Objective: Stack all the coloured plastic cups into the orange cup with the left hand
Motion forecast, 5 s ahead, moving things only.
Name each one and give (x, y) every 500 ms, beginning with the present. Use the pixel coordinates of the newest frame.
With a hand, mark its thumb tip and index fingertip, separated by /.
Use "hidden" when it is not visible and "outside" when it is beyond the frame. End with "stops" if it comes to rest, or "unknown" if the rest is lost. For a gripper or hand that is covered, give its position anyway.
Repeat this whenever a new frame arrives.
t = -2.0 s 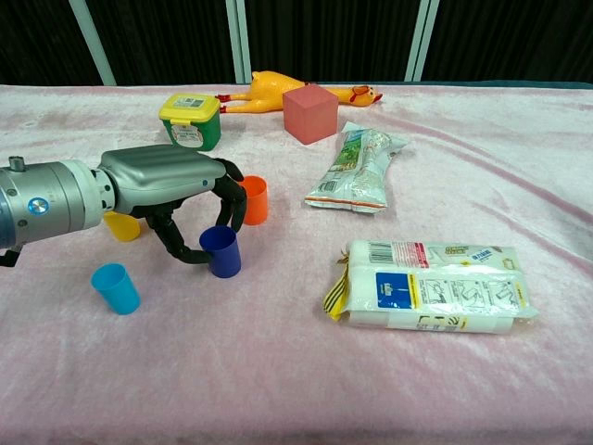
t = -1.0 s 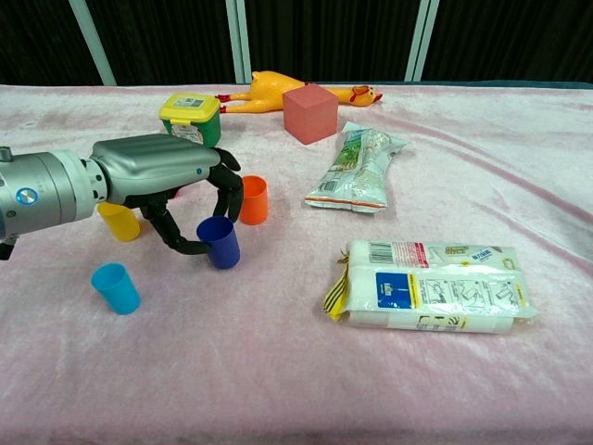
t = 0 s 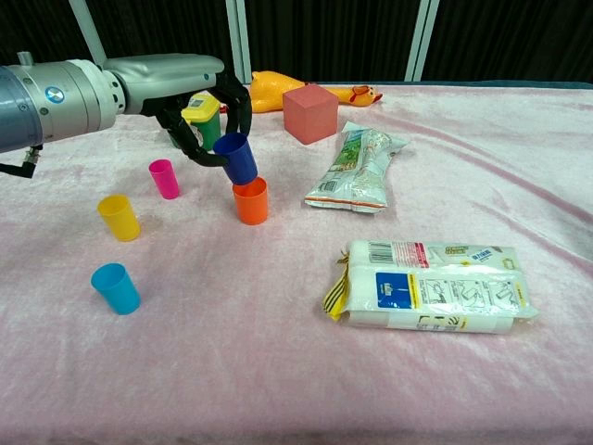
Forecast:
dark blue plastic cup: (236, 159) (248, 170) (256, 195) stops
yellow plastic cup: (119, 218) (119, 218) (119, 218) (119, 218) (119, 218) (119, 218) (119, 218) (119, 218) (139, 197) (189, 141) (226, 131)
five-fingered robot hand: (225, 161)/(231, 135) (238, 172)/(244, 147) (221, 199)/(254, 152) (164, 175)/(202, 119) (64, 194)/(109, 135) (74, 222)/(110, 172) (90, 226)/(113, 188) (103, 228)/(117, 196) (130, 203)/(137, 175) (180, 147)/(185, 117) (218, 137)/(222, 107)

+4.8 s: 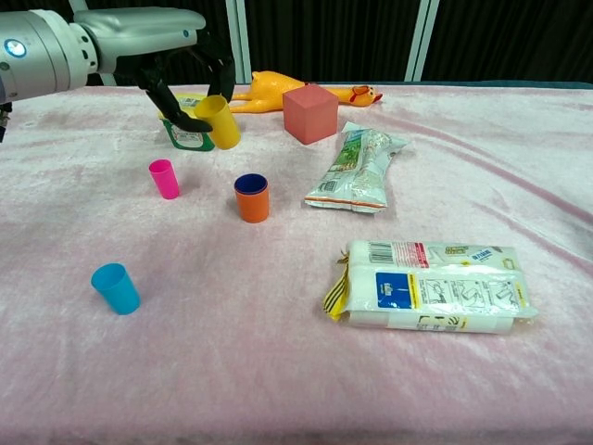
yellow plastic cup: (218, 121) (238, 146) (246, 162) (250, 182) (252, 194) stops
five-fingered robot hand: (209, 128)/(213, 97) (231, 151)/(234, 122) (240, 168)/(244, 140) (229, 164)/(248, 132) (196, 161)/(228, 124) (136, 200)/(175, 159) (96, 254)/(138, 211) (82, 283)/(125, 240) (86, 305)/(121, 266) (95, 298)/(119, 266) (107, 290)/(119, 262)

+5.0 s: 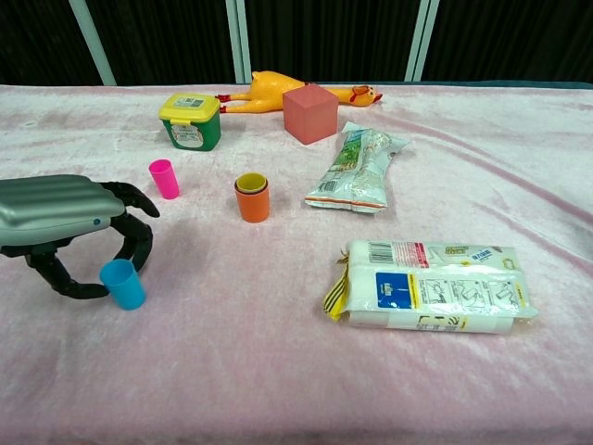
light blue plastic cup: (122, 284) (150, 193) (190, 131) (236, 129) (245, 149) (250, 162) (252, 182) (252, 192) stops
five-fingered robot hand: (107, 290)/(119, 262) (136, 200)/(144, 170) (178, 137)/(183, 108) (225, 134)/(230, 107) (234, 154)/(239, 128) (240, 167)/(244, 142) (232, 173)/(244, 147) (184, 177)/(200, 152) (144, 180)/(160, 155) (142, 182)/(154, 158) (154, 184)/(162, 161)

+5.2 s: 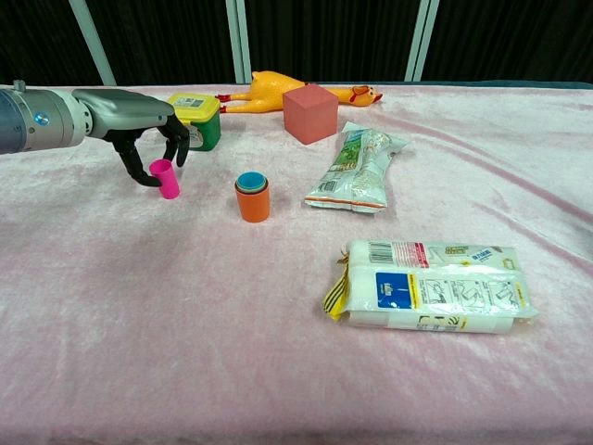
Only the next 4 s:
pink plastic cup: (165, 179) (163, 166) (193, 134) (230, 141) (245, 160) (247, 173) (252, 190) stops
five-fingered robot hand: (159, 184)/(167, 161) (161, 170)/(163, 147) (191, 140)/(193, 113) (228, 147)/(231, 120) (244, 165)/(247, 139) (235, 165)/(249, 132) (214, 150)/(253, 96) (31, 123)/(72, 48) outside

